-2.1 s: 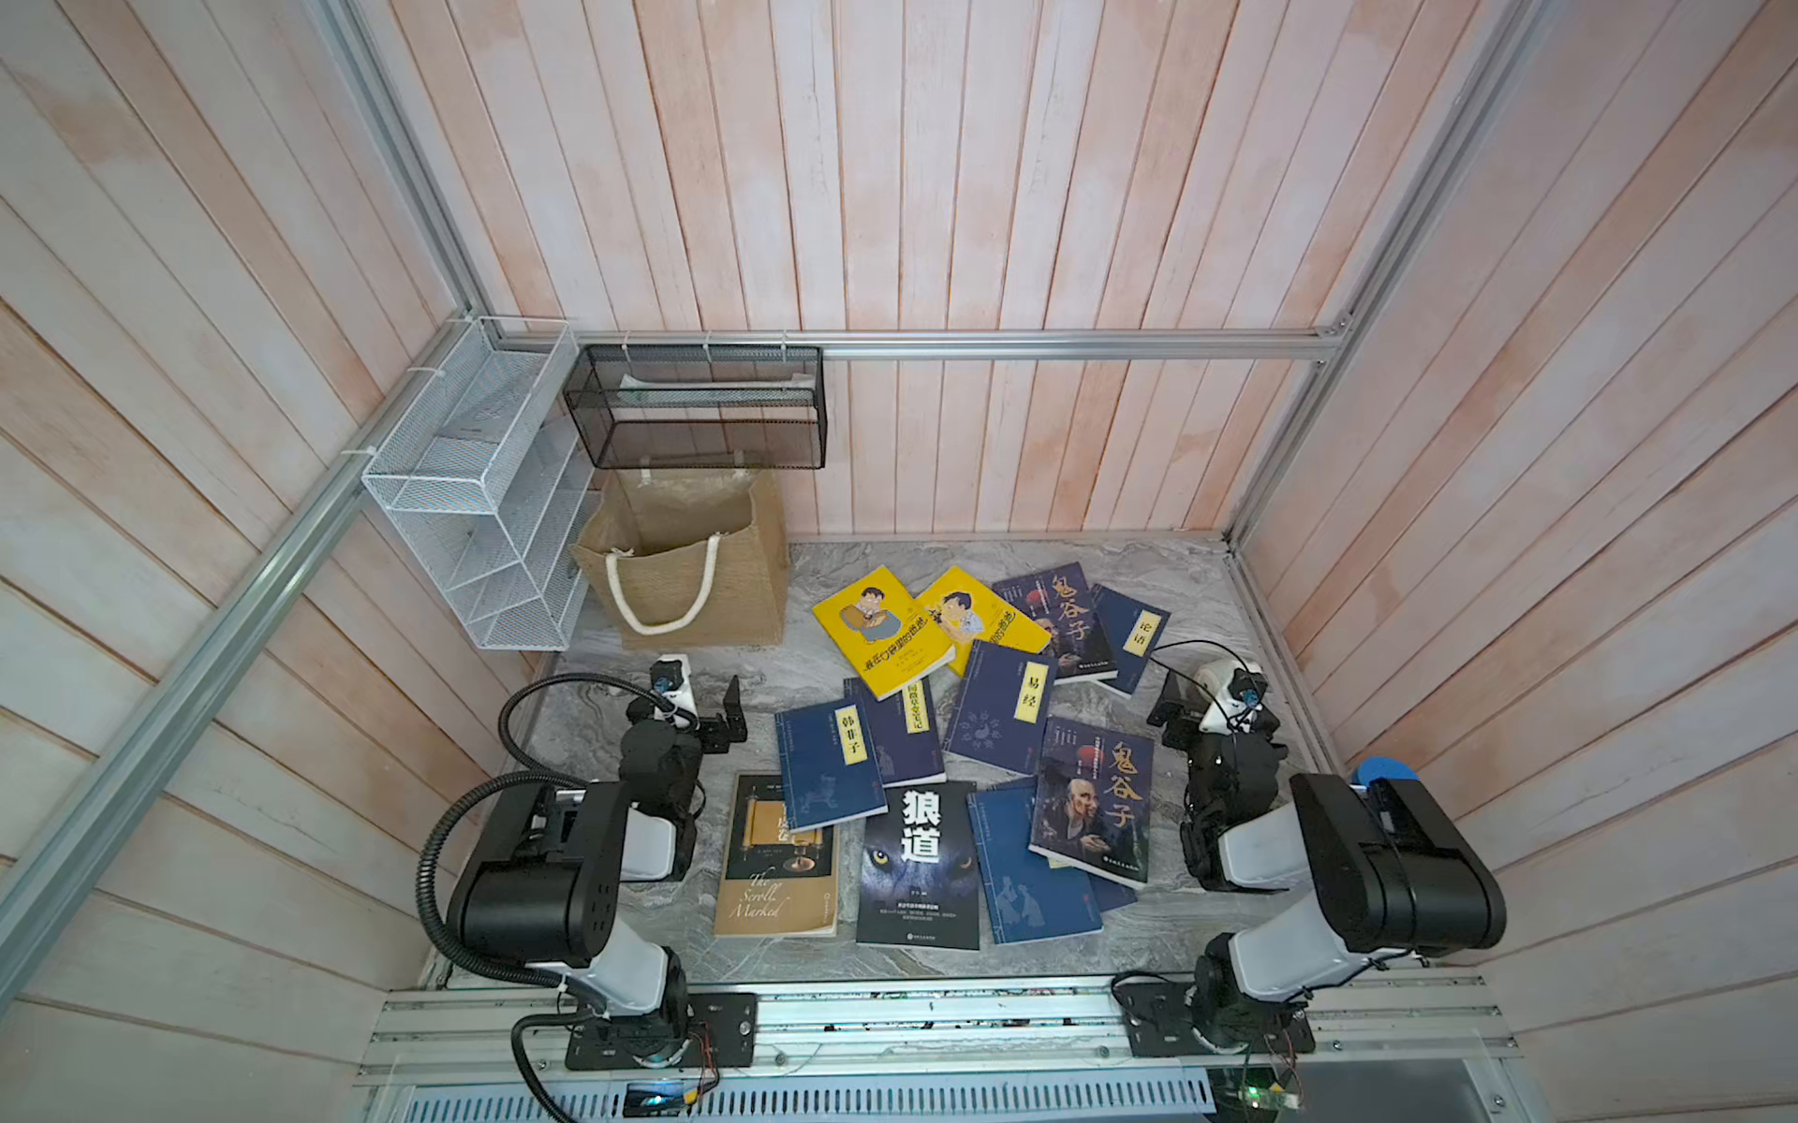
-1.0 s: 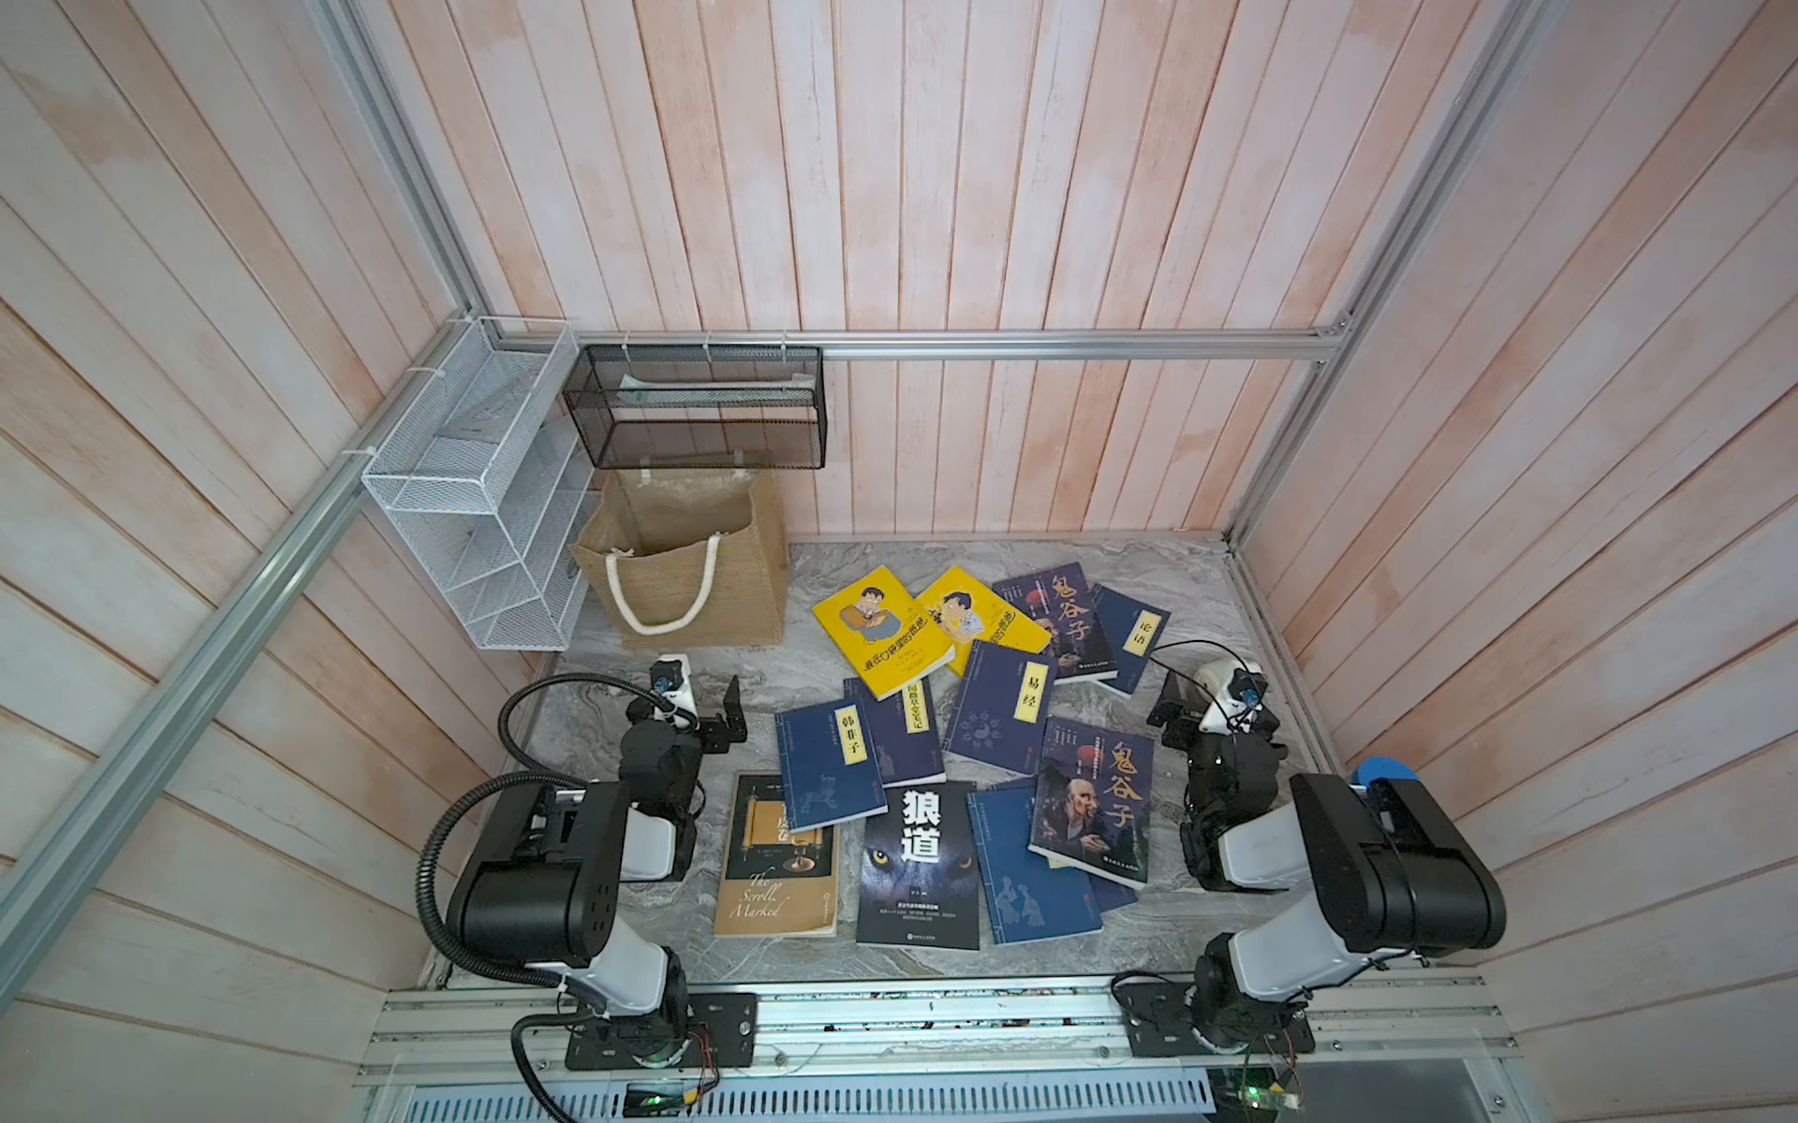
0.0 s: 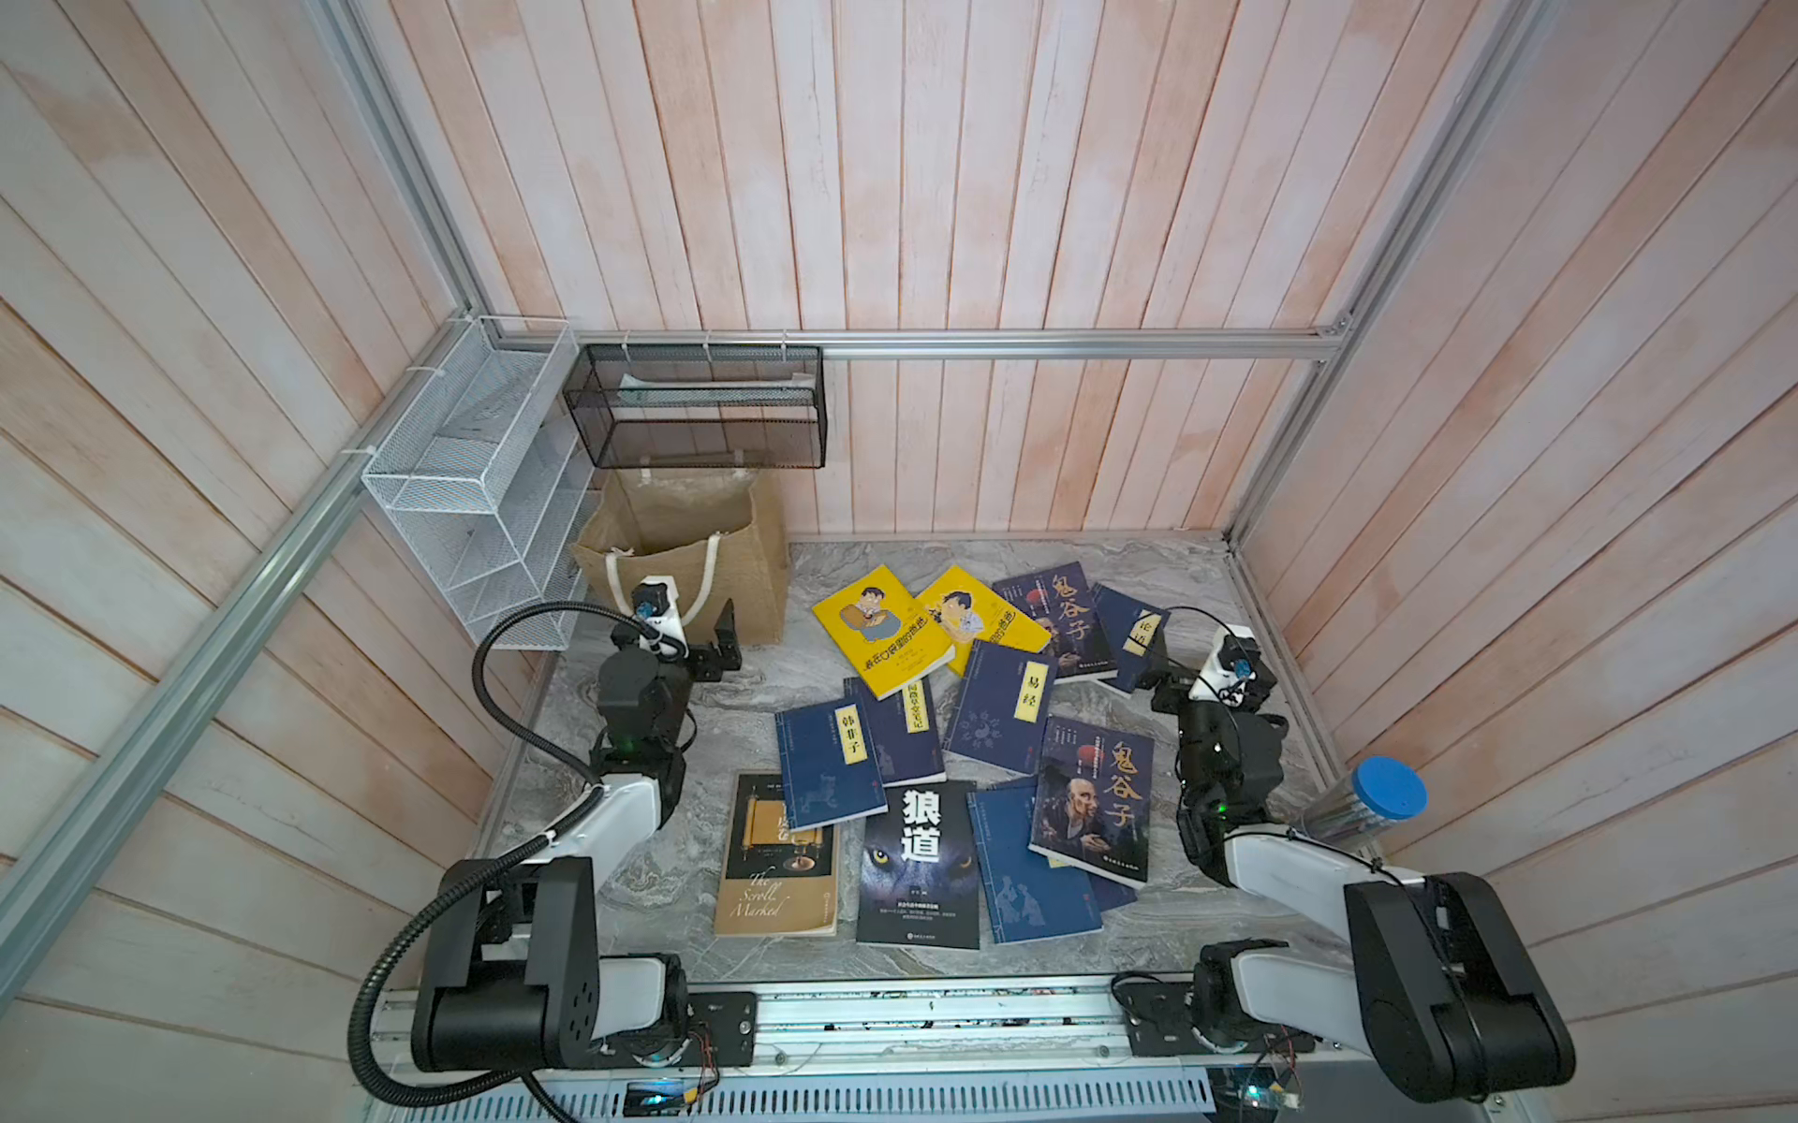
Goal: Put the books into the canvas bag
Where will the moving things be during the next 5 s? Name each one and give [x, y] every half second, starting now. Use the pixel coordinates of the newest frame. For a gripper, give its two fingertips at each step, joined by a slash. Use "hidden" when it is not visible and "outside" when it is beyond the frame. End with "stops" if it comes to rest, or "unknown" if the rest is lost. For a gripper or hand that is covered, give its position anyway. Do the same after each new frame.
tan canvas bag: [683, 559] [683, 559] [683, 589] [683, 618] [683, 633] [683, 649] [691, 646] [714, 629] [717, 618] [708, 625] [697, 623]
robot's left gripper: [658, 603]/[729, 604] [706, 456]/[774, 462] [765, 549]/[768, 549] [732, 605]/[761, 629] [620, 568]/[683, 565] [604, 689]/[643, 650] [639, 665]/[640, 664] [682, 620]/[683, 620] [681, 578]/[682, 578] [670, 578]/[697, 577] [653, 561]/[689, 556]
robot's right gripper: [1160, 629]/[1237, 640] [1072, 598]/[1141, 601] [1032, 601]/[1091, 604] [902, 579]/[952, 576] [800, 542]/[843, 535] [734, 558]/[774, 545] [769, 575]/[771, 574] [820, 571]/[821, 571] [754, 612]/[755, 612] [730, 641]/[747, 635] [755, 641]/[786, 631]

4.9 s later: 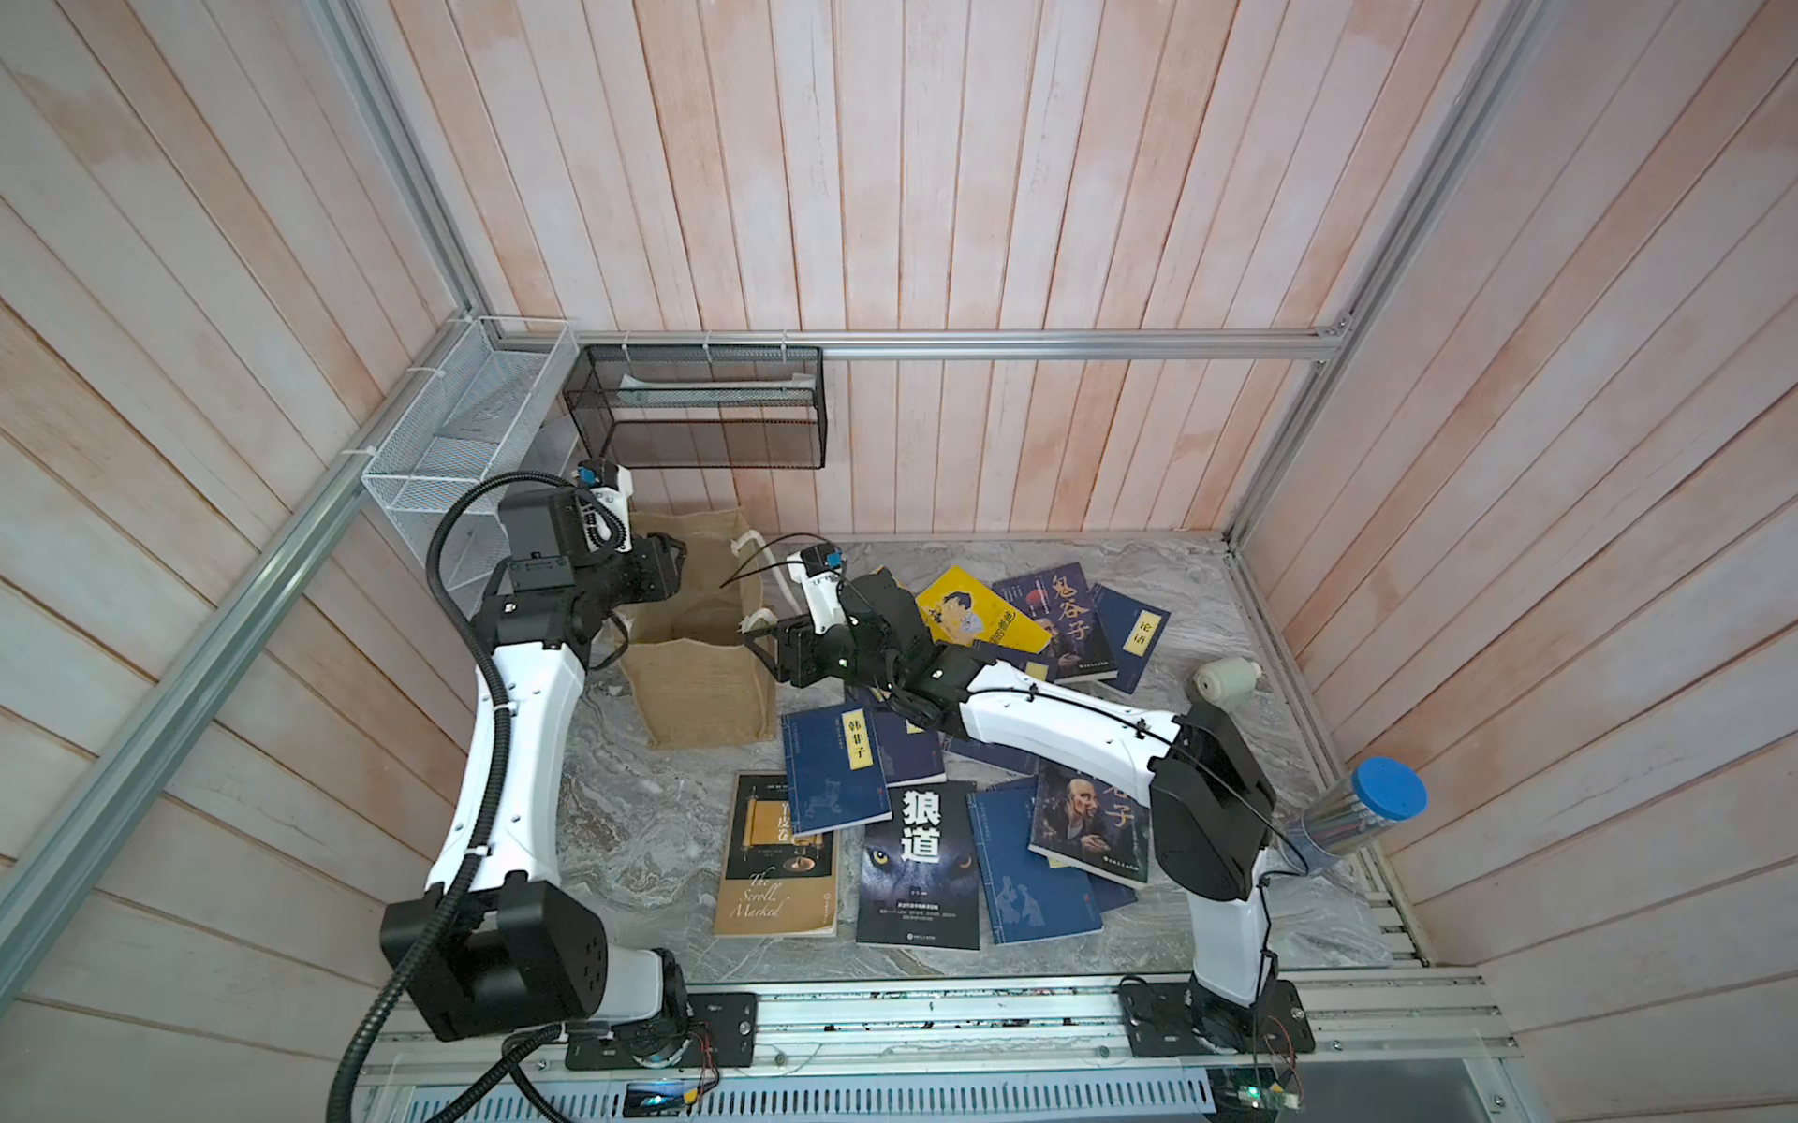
blue book with yellow title label: [834, 766] [834, 766] [834, 766] [834, 766] [839, 764] [847, 761] [843, 753] [838, 735] [847, 666] [866, 622] [855, 615]
robot's left gripper: [648, 553]/[685, 549] [688, 648]/[722, 642] [734, 729]/[764, 718] [793, 823]/[817, 805] [791, 823]/[814, 801] [802, 832]/[815, 813] [812, 818]/[819, 808] [810, 787]/[812, 786] [809, 744]/[812, 745] [820, 702]/[822, 704] [815, 694]/[818, 695]
robot's right gripper: [745, 638]/[775, 628] [806, 692]/[838, 685] [845, 747]/[877, 747] [860, 766]/[887, 767] [866, 777]/[884, 779] [875, 781]/[890, 784] [881, 791]/[893, 794] [891, 776]/[916, 782] [908, 715]/[937, 714] [920, 688]/[943, 680] [959, 651]/[986, 647]

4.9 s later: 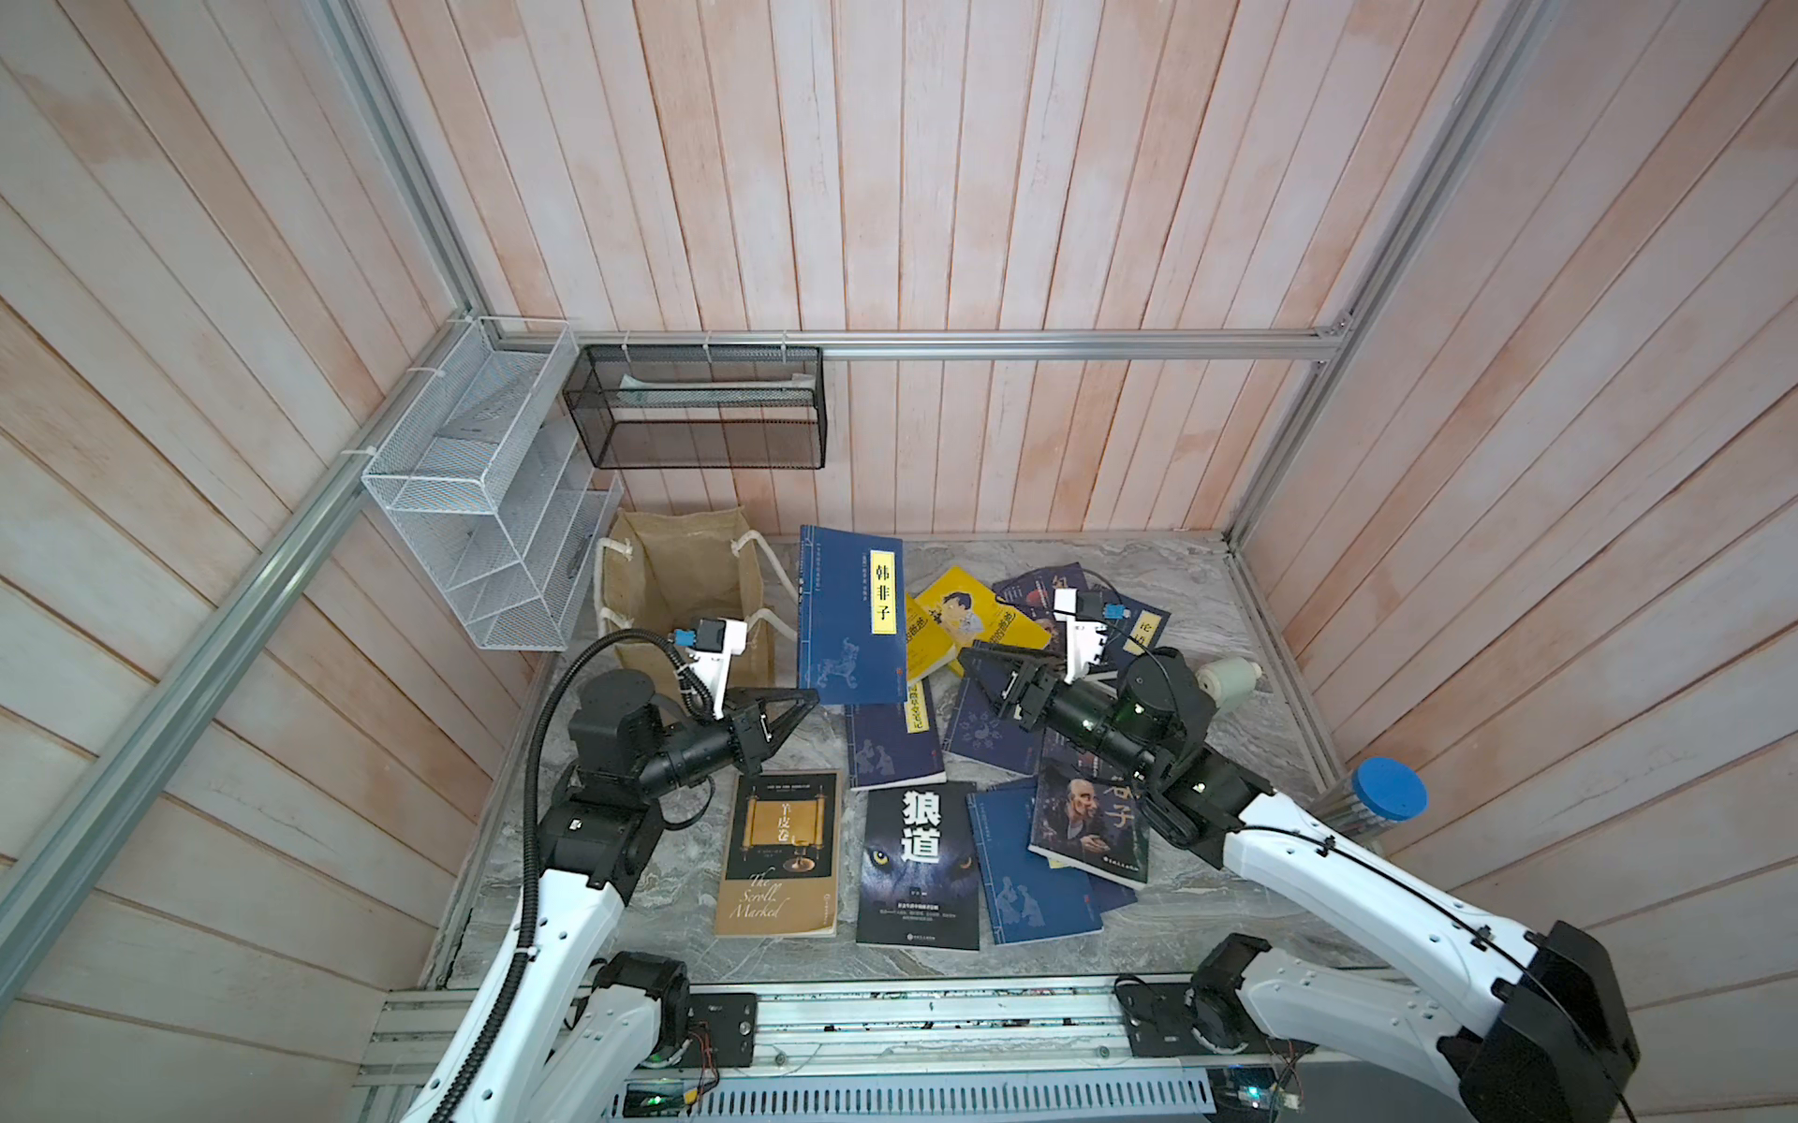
blue book with yellow title label: [851, 615] [877, 615] [874, 613] [870, 619] [855, 630] [831, 632] [806, 578] [738, 535] [686, 532] [687, 569] [709, 592]
robot's left gripper: [813, 694]/[816, 696] [830, 696]/[832, 697] [829, 695]/[830, 696] [818, 695]/[825, 698] [800, 653]/[808, 653] [782, 645]/[785, 644] [763, 601]/[765, 602] [686, 498]/[692, 498] [661, 544]/[667, 544] [666, 566]/[671, 566] [685, 597]/[690, 597]
robot's right gripper: [962, 652]/[989, 649] [906, 665]/[925, 655] [902, 663]/[909, 654] [910, 662]/[911, 661] [892, 669]/[894, 668] [870, 670]/[871, 669] [849, 634]/[854, 632] [824, 577]/[847, 578] [751, 567]/[777, 569] [752, 600]/[755, 600] [757, 602]/[757, 602]

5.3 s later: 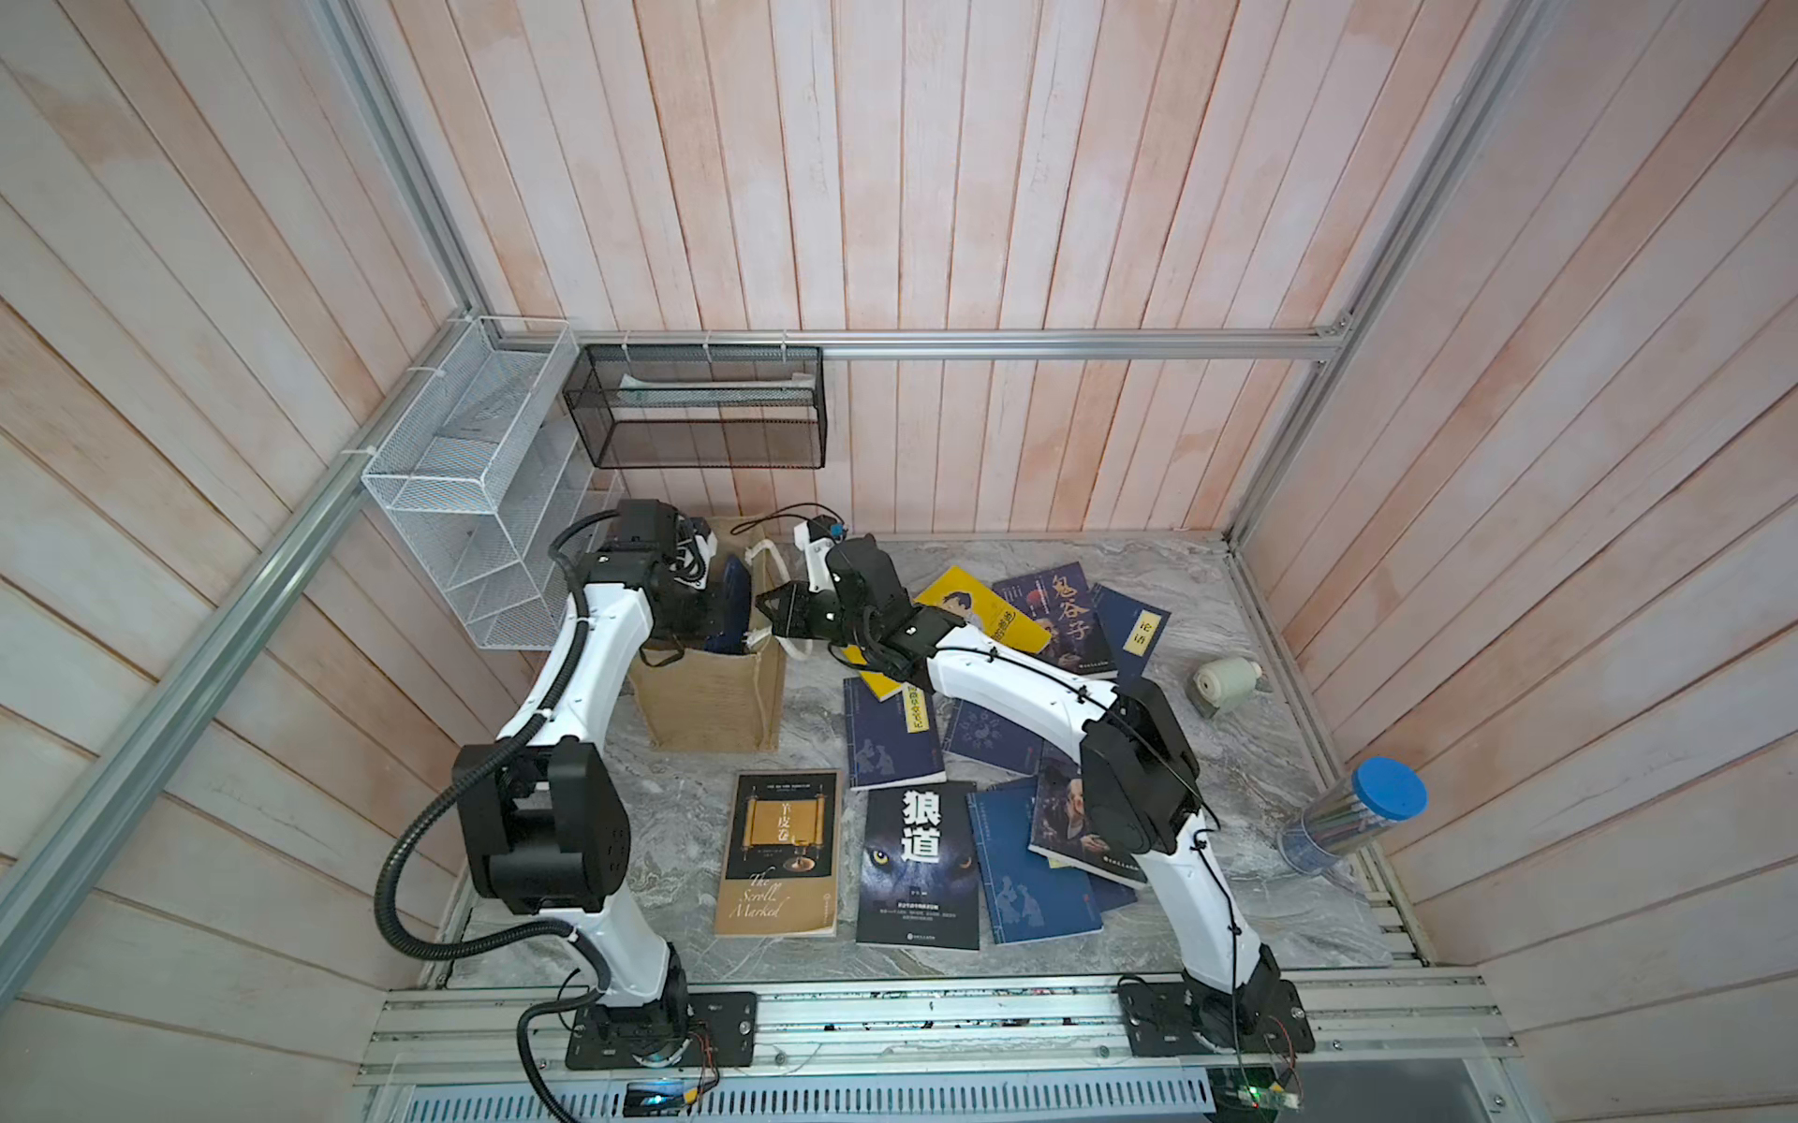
robot's left gripper: [718, 621]/[723, 621] [750, 645]/[754, 644] [731, 639]/[750, 638] [682, 573]/[714, 571] [669, 589]/[705, 585] [697, 712]/[728, 702] [740, 797]/[763, 777] [732, 822]/[762, 793] [715, 830]/[747, 799] [727, 831]/[757, 800] [736, 830]/[764, 799]
robot's right gripper: [756, 601]/[756, 601] [756, 595]/[756, 595] [757, 593]/[757, 593] [753, 588]/[753, 588] [746, 582]/[769, 582] [809, 608]/[834, 610] [803, 774]/[830, 777] [803, 829]/[835, 834] [799, 817]/[825, 820] [807, 819]/[835, 820] [832, 829]/[845, 829]

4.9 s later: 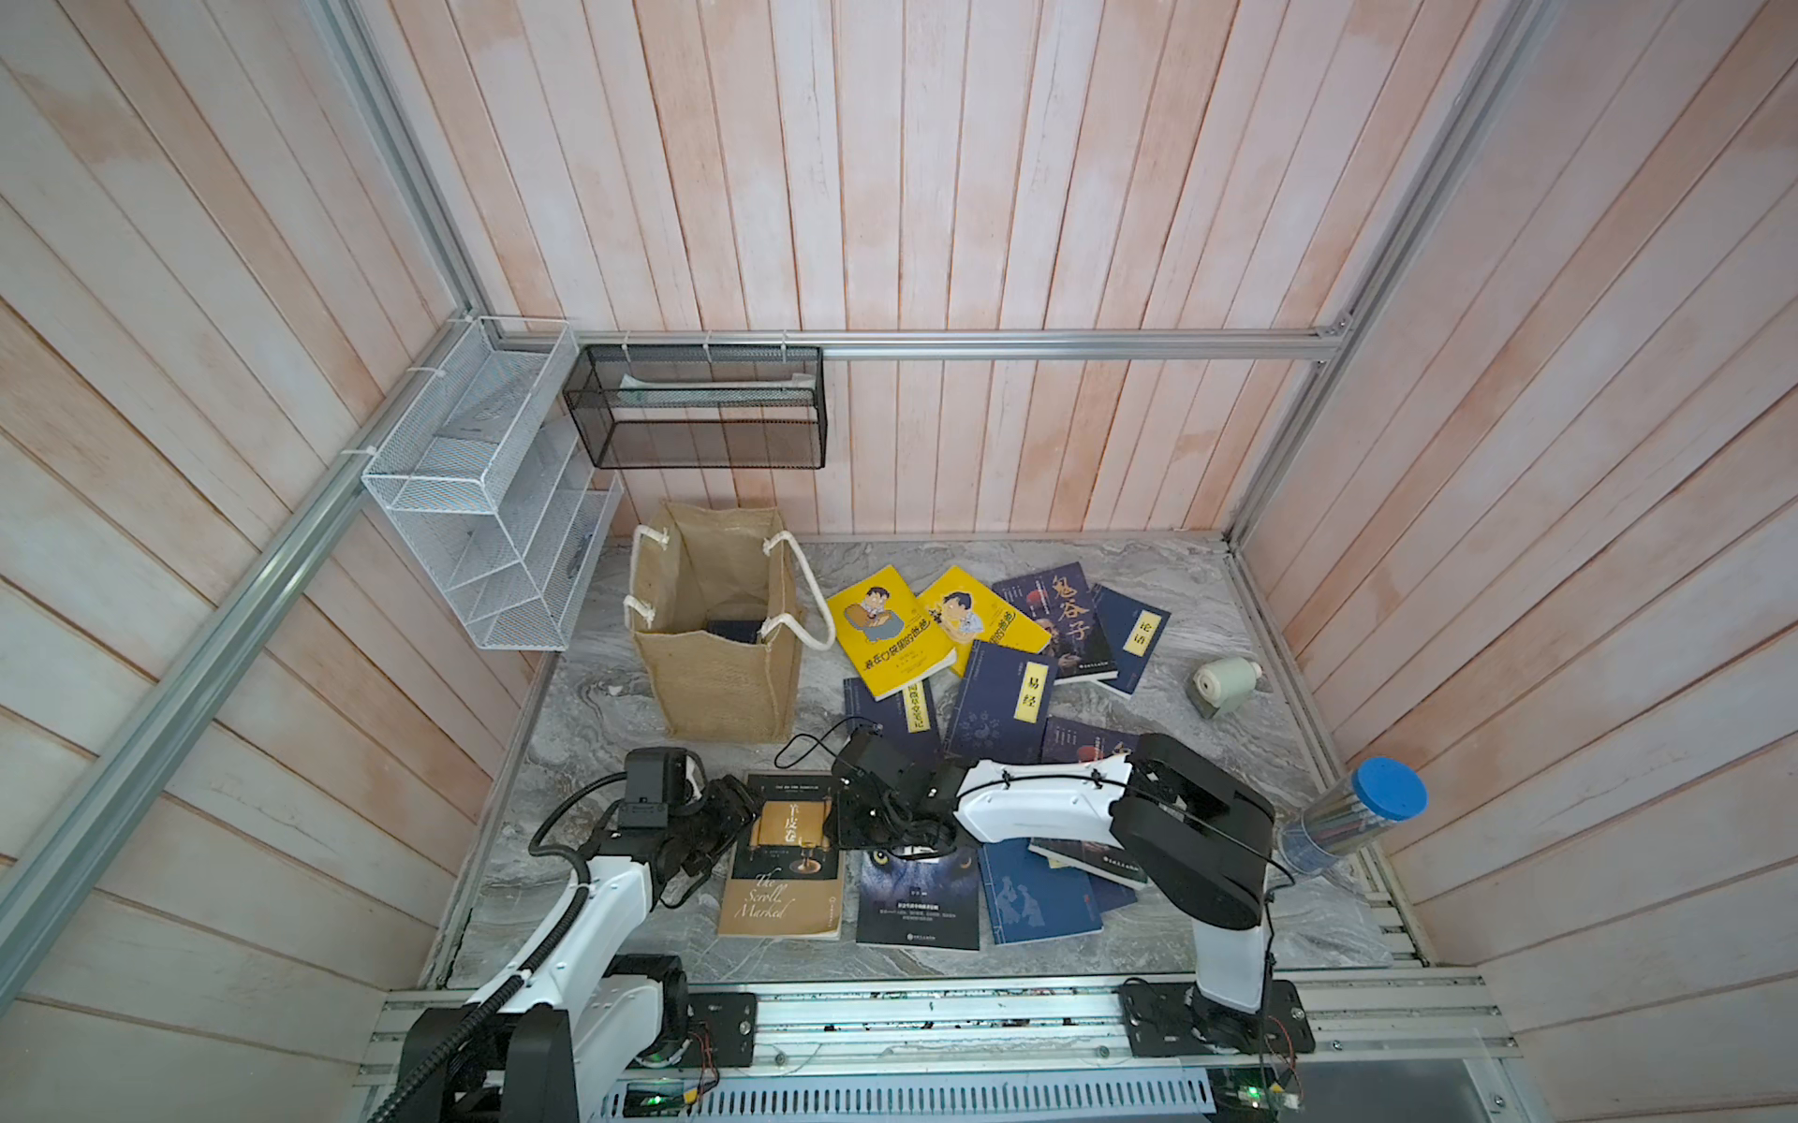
black and tan book: [784, 856] [799, 850] [801, 844] [799, 801] [796, 733] [821, 672] [834, 650] [834, 632] [834, 578] [809, 553] [746, 513]
robot's left gripper: [735, 830]/[763, 799] [743, 830]/[767, 803] [778, 831]/[789, 817] [772, 775]/[777, 770] [773, 708]/[779, 708] [807, 656]/[810, 659] [820, 640]/[820, 643] [810, 618]/[811, 624] [786, 586]/[783, 585] [760, 572]/[759, 572] [707, 538]/[709, 536]
robot's right gripper: [825, 829]/[847, 829] [841, 814]/[847, 814] [828, 808]/[833, 808] [840, 792]/[857, 791] [878, 710]/[909, 700] [895, 672]/[918, 657] [878, 671]/[887, 656] [888, 647]/[889, 644] [885, 592]/[887, 591] [860, 568]/[865, 567] [857, 517]/[876, 520]

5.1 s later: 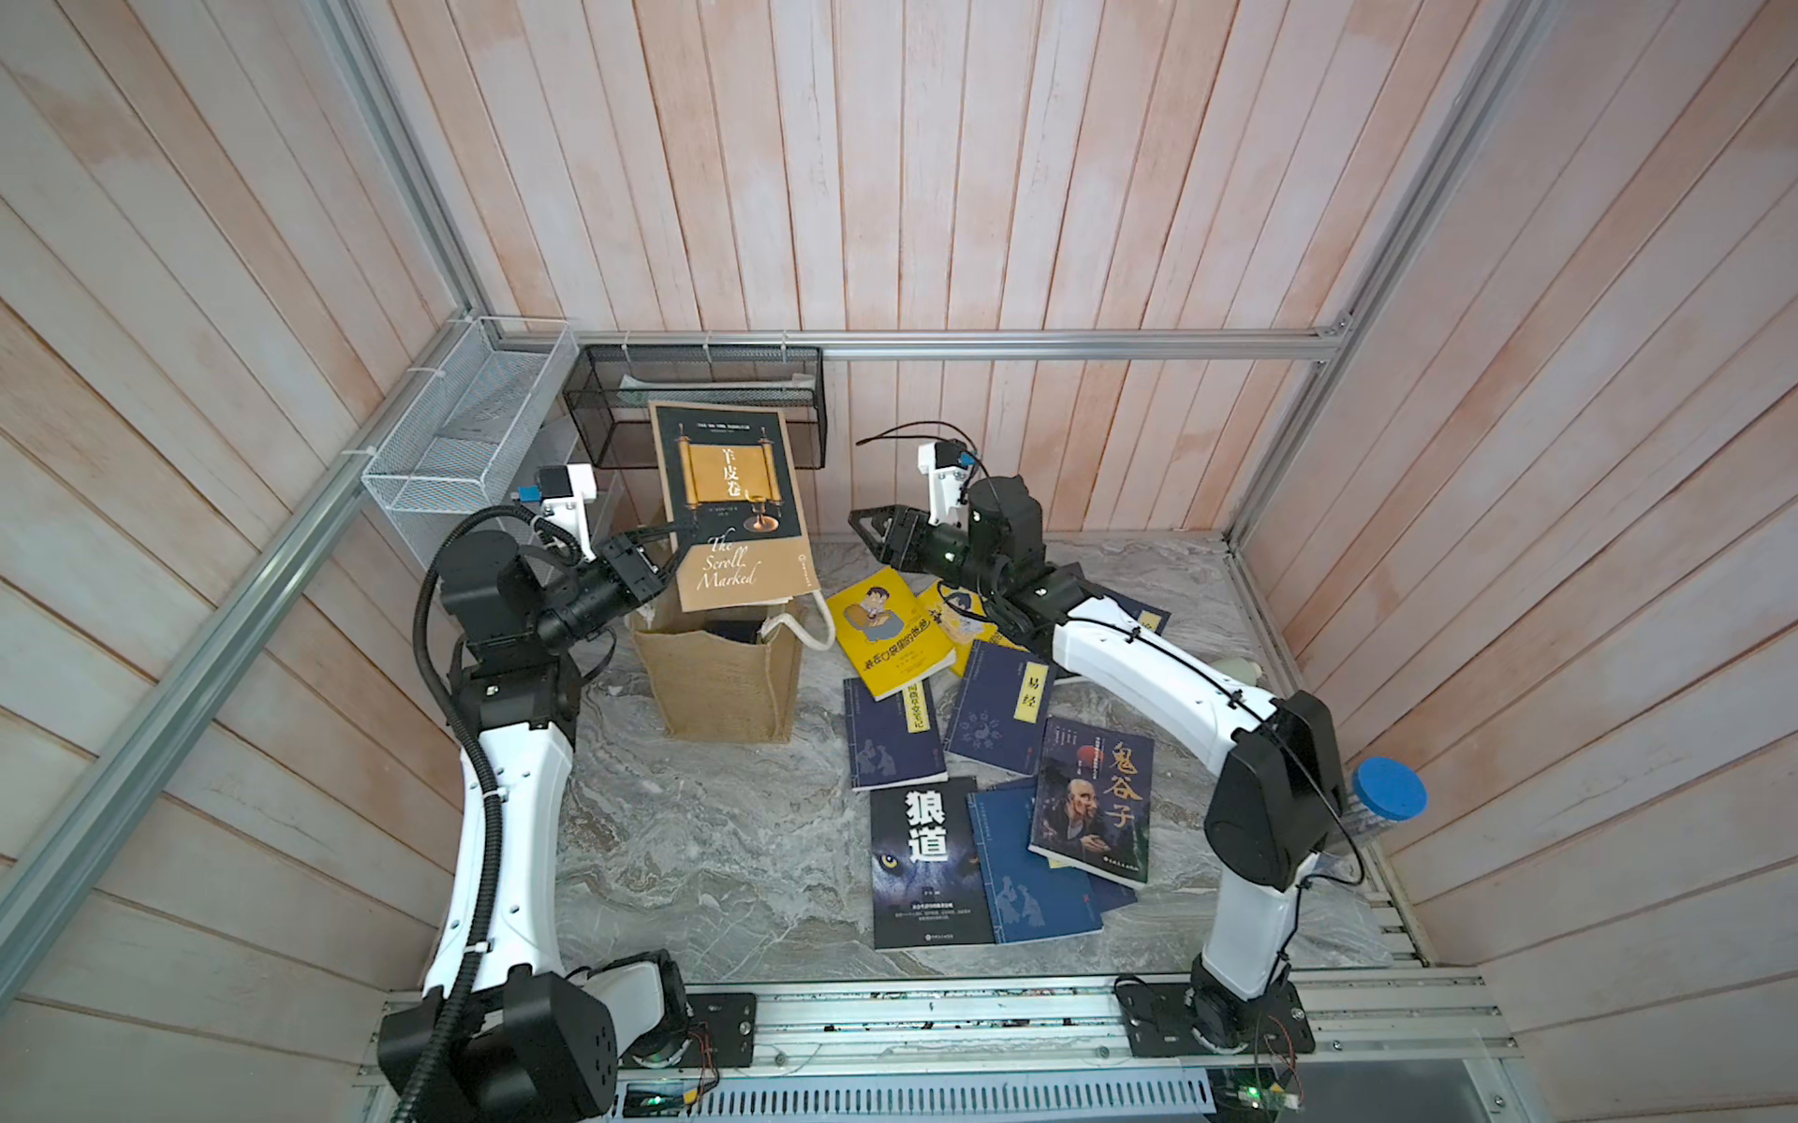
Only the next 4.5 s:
black and tan book: [733, 505] [698, 501] [701, 547] [709, 567] [718, 577] [726, 588] [735, 602] [738, 618] stops
robot's left gripper: [693, 529]/[696, 526] [654, 509]/[662, 507] [677, 564]/[686, 563] [681, 594]/[690, 594] [699, 605]/[708, 605] [717, 605]/[725, 604] [743, 634]/[750, 632] [703, 603]/[734, 599] [680, 573]/[714, 570] [764, 580]/[797, 580]
robot's right gripper: [850, 517]/[870, 520] [777, 546]/[804, 548] [767, 578]/[790, 581] [761, 589]/[762, 589] [762, 593]/[763, 593] [765, 596]/[765, 596] [781, 600]/[781, 600] [770, 584]/[770, 584] [767, 586]/[777, 586] [834, 584]/[853, 585]

